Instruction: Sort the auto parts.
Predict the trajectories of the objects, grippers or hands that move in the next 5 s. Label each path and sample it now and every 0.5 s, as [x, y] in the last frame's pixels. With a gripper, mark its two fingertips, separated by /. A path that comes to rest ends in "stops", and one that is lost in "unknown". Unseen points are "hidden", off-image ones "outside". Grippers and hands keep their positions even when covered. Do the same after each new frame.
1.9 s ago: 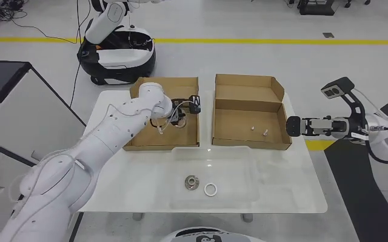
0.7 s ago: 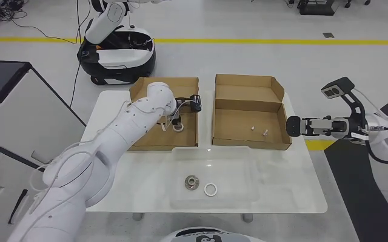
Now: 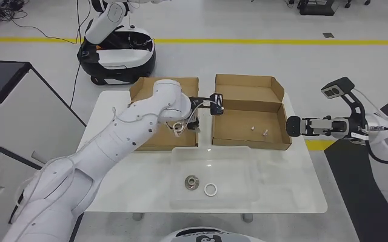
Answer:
robot's left gripper: [196, 99]/[197, 134] [210, 133]/[208, 171] [216, 146]/[217, 185] [218, 156]/[219, 197] [217, 158]/[221, 194] [213, 169]/[216, 193] [210, 173]/[212, 191] [208, 176]/[210, 191] [210, 178]/[211, 190] [210, 179]/[211, 191] [212, 182]/[212, 182]

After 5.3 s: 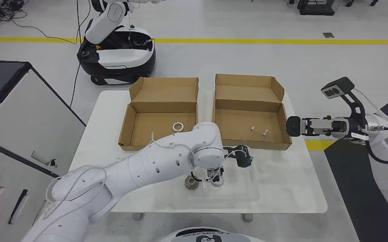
white ring: [217, 180] [217, 168] [213, 158] [206, 155] [203, 153] [193, 163] [178, 170] [178, 170] [178, 170] [174, 166] [150, 158]
robot's left gripper: [216, 175]/[216, 175] [215, 160]/[215, 161] [214, 151]/[214, 152] [207, 146]/[207, 147] [209, 142]/[209, 143] [195, 154]/[194, 155] [186, 158]/[186, 159] [186, 158]/[186, 159] [186, 158]/[186, 159] [186, 157]/[186, 158] [160, 139]/[159, 140]

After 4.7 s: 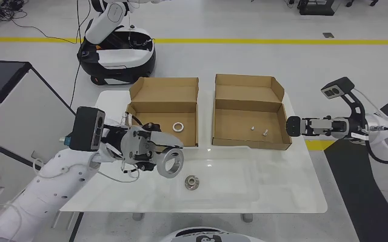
white ring: [170, 163] [136, 155] [128, 149] [155, 142] [124, 143] [147, 133] [170, 122] [189, 109] [193, 87] [183, 99] [174, 113]
robot's left gripper: [178, 148]/[178, 150] [144, 135]/[144, 137] [135, 129]/[134, 131] [160, 127]/[160, 128] [130, 125]/[130, 126] [155, 121]/[155, 122] [156, 118]/[156, 119] [190, 102]/[191, 103] [193, 75]/[194, 76] [180, 98]/[181, 98] [176, 110]/[176, 111]

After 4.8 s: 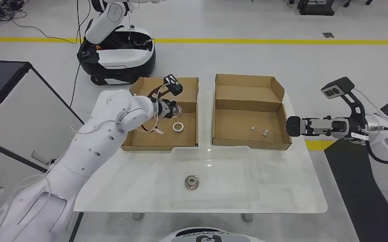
white ring: [176, 111] [171, 117] [167, 123] [162, 129] hidden hidden hidden hidden hidden hidden [164, 130]
robot's left gripper: [174, 107]/[174, 108] [173, 114]/[173, 114] [163, 120]/[163, 120] [159, 125]/[161, 128] [155, 105]/[169, 132] [166, 102]/[180, 135] [176, 106]/[191, 141] [182, 108]/[194, 146] [202, 127]/[205, 169] [204, 142]/[202, 182] [201, 157]/[199, 185]

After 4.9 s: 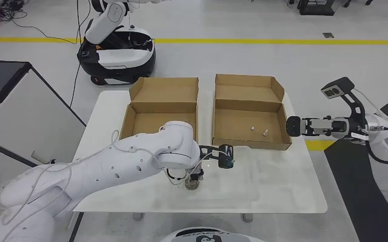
metal flange hub: [192, 182] [192, 182] [192, 182] [193, 181] [194, 178] [195, 177] [195, 177] [195, 177] [195, 178] [197, 171] [201, 159]
robot's left gripper: [202, 154]/[200, 182] [196, 165]/[194, 188] [194, 169]/[192, 193] [192, 172]/[191, 191] [192, 174]/[191, 183] [195, 166]/[194, 186] [196, 167]/[195, 185] [195, 169]/[195, 185] [194, 168]/[194, 185] [195, 172]/[195, 176] [200, 155]/[200, 160]

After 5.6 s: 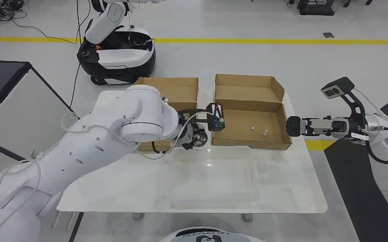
metal flange hub: [199, 138] [196, 138] [186, 137] [170, 134] [152, 133] [129, 138] [60, 139] [73, 130] [105, 126] [106, 124] [107, 122]
robot's left gripper: [198, 134]/[199, 140] [198, 135]/[198, 141] [187, 132]/[186, 139] [175, 126]/[171, 134] [160, 125]/[155, 135] [136, 130]/[127, 142] [60, 123]/[42, 139] [79, 120]/[64, 135] [134, 116]/[128, 127] [79, 112]/[66, 125] [112, 113]/[103, 125]

